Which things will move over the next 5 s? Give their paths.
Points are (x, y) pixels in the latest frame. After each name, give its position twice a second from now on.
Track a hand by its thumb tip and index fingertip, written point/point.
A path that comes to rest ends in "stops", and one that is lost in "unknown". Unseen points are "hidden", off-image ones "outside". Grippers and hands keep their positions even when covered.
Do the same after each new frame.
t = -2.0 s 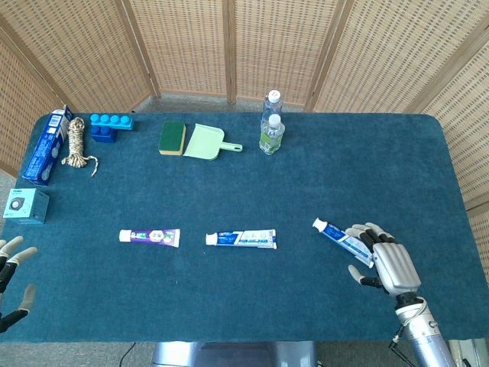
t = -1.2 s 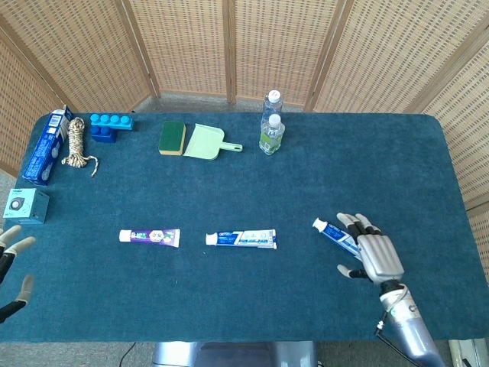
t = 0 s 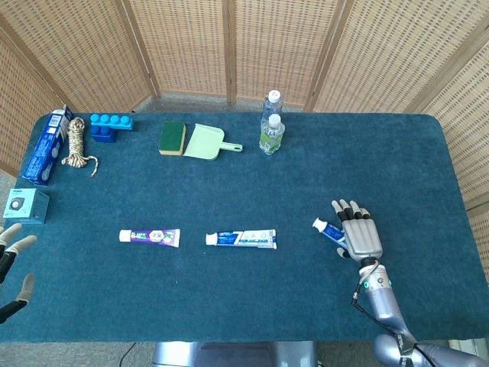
blue and white toothpaste tube: (345, 242) (352, 233) (353, 233) (354, 232) (354, 232) (354, 232) (353, 232) (348, 230) (344, 229) (340, 231) (334, 239)
left robot hand: (31, 274)/(36, 238) (31, 276)/(36, 239) (31, 276)/(35, 239) (29, 276)/(34, 239) (28, 277)/(32, 239) (27, 277)/(31, 240) (21, 279)/(24, 242) (22, 279)/(25, 241) (24, 279)/(27, 241) (31, 276)/(36, 238) (58, 268)/(67, 232)
right robot hand: (338, 249)/(333, 202) (352, 242)/(345, 194) (353, 245)/(347, 200) (354, 245)/(350, 212) (362, 245)/(361, 220) (365, 245)/(364, 222) (361, 242)/(361, 222) (357, 239)/(358, 223) (352, 239)/(355, 224) (345, 241)/(351, 227) (339, 250)/(345, 234)

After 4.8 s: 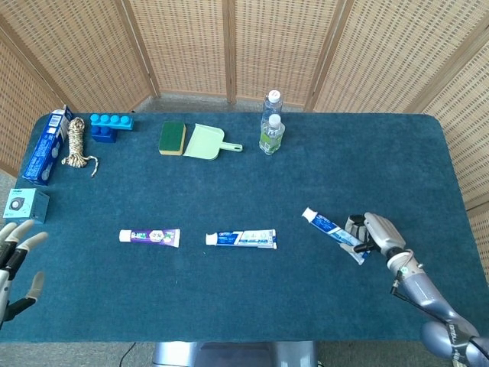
blue and white toothpaste tube: (336, 234) (331, 245) (322, 258) (302, 267) (286, 271) (273, 276) (265, 278) (261, 278) stops
left robot hand: (40, 272)/(47, 235) (83, 261)/(97, 227) (123, 251)/(142, 220) (165, 252)/(185, 226) (191, 257)/(212, 230) (207, 262)/(229, 235) (214, 266)/(236, 240) (217, 268)/(238, 245) (220, 268)/(240, 248) stops
right robot hand: (341, 245)/(347, 230) (337, 258)/(342, 241) (328, 270)/(333, 253) (308, 279)/(314, 261) (292, 283)/(297, 265) (280, 288)/(284, 270) (273, 290)/(277, 272) stops

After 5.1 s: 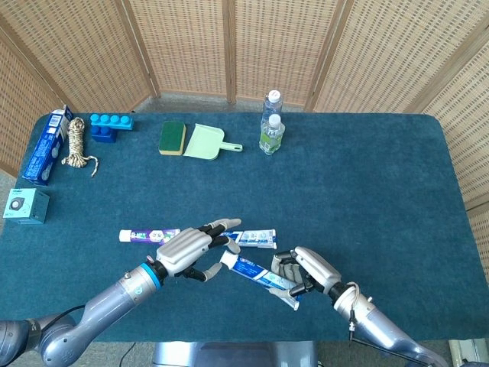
left robot hand: (221, 264)/(238, 252) (219, 261)/(238, 251) (221, 263)/(239, 249) (221, 260)/(240, 250) (220, 258)/(240, 251) (219, 255)/(240, 250) (218, 255)/(241, 247) (217, 260)/(243, 239) (220, 262)/(245, 232) (220, 257)/(243, 233) (221, 256)/(239, 246)

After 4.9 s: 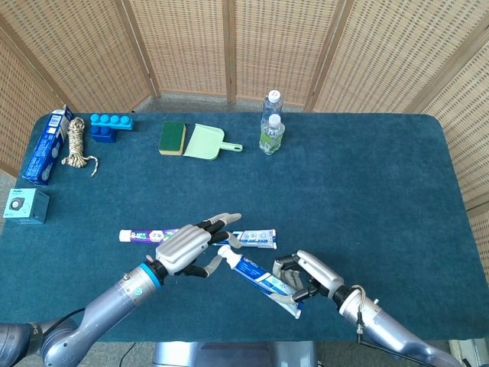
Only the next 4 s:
blue and white toothpaste tube: (264, 281) (262, 291) (260, 300) (280, 276) (318, 242) (336, 233) (332, 234) (328, 233) (326, 232)
left robot hand: (221, 256)/(239, 247) (220, 254)/(240, 244) (218, 251)/(238, 241) (188, 239)/(209, 216) (119, 245)/(138, 214) (76, 256)/(90, 224) (63, 258)/(75, 224) (59, 261)/(69, 226) (57, 263)/(66, 227)
right robot hand: (270, 295)/(276, 276) (269, 305)/(273, 285) (266, 312)/(270, 292) (283, 286)/(289, 268) (318, 252)/(327, 238) (335, 244)/(345, 231) (335, 241)/(340, 228) (343, 242)/(351, 210) (350, 242)/(361, 196)

